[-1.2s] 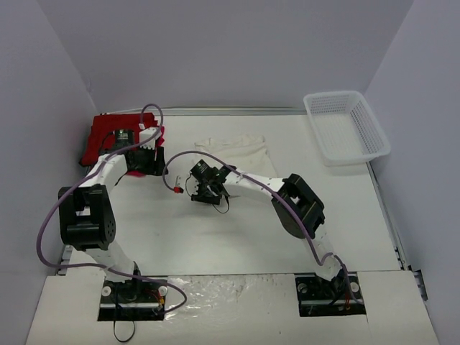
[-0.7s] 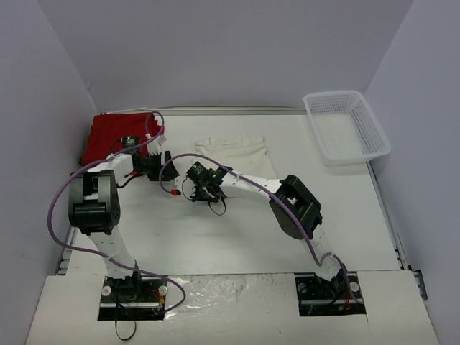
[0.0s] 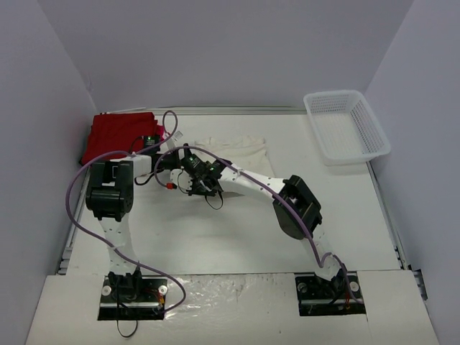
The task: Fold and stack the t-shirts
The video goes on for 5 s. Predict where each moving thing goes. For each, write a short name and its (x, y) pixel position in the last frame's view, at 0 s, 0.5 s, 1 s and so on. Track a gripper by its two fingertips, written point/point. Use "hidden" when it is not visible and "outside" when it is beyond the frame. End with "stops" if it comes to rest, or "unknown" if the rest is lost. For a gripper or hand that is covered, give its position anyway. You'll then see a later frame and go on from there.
white folded t-shirt: (233, 165) (233, 165) (233, 165) (232, 165) (227, 163) (215, 155) (204, 149) (192, 150) (185, 149) (177, 148) (168, 145)
robot's left gripper: (196, 177)/(206, 172) (204, 177)/(212, 172) (209, 181)/(213, 178) (213, 184)/(213, 184) (202, 177)/(203, 177) (190, 146)/(190, 146) (179, 156)/(180, 157) (163, 143)/(163, 143) (158, 139)/(159, 140) (150, 127)/(150, 128) (145, 122)/(146, 122)
robot's right gripper: (208, 191)/(208, 191) (208, 191)/(208, 191) (211, 190)/(211, 190) (217, 195)/(218, 188) (284, 178)/(291, 168) (282, 199)/(291, 188) (283, 202)/(293, 191) (282, 207)/(293, 195) (283, 210)/(294, 197) stops

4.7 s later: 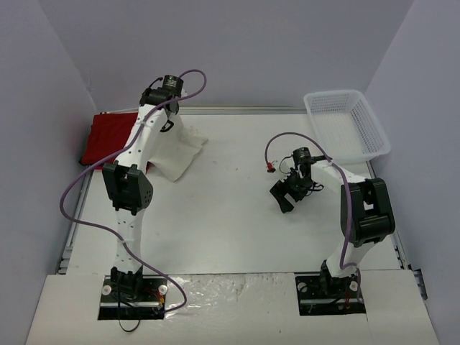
white folded t-shirt: (172, 147) (164, 145) (161, 136) (164, 134) (158, 129) (149, 127) (140, 126) (136, 129) (132, 132) (130, 133) (128, 134)
robot's left gripper: (148, 125)/(148, 125) (143, 119)/(143, 119) (141, 109)/(142, 110) (141, 110)/(142, 111) (133, 108)/(134, 108) (119, 109)/(120, 109) (104, 111)/(105, 111) (91, 117)/(92, 117) (89, 121)/(98, 124) (80, 120)/(95, 124) (115, 167)/(132, 170)
robot's right gripper: (283, 213)/(294, 199) (283, 213)/(294, 199) (283, 213)/(294, 198) (283, 213)/(295, 197) (284, 212)/(295, 197) (284, 213)/(295, 198) (284, 213)/(296, 198) (284, 213)/(296, 198) (286, 211)/(299, 197) (287, 207)/(300, 193) (290, 177)/(308, 161)

